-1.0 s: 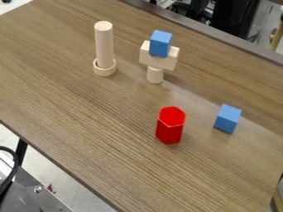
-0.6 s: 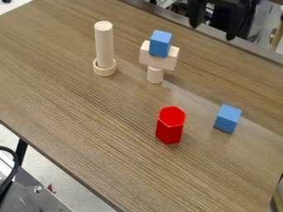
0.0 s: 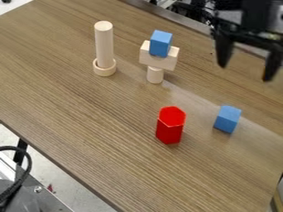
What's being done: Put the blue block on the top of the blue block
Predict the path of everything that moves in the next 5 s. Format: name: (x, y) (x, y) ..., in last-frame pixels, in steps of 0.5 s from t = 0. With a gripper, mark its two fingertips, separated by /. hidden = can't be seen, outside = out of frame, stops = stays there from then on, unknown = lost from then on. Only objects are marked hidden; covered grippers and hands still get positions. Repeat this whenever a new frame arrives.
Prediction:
blue cube: (228, 119) (228, 119) (228, 119) (228, 119) (228, 119) (231, 96) (233, 73) (217, 43) (201, 13) (184, 16) (164, 24)
black robot gripper: (222, 67)/(266, 81) (228, 94)/(270, 110) (218, 106)/(256, 124) (216, 115)/(252, 133) (209, 118)/(244, 135) (213, 97)/(245, 110) (217, 77)/(246, 85) (201, 46)/(230, 54) (186, 16)/(213, 24) (169, 20)/(196, 28) (151, 28)/(176, 36)

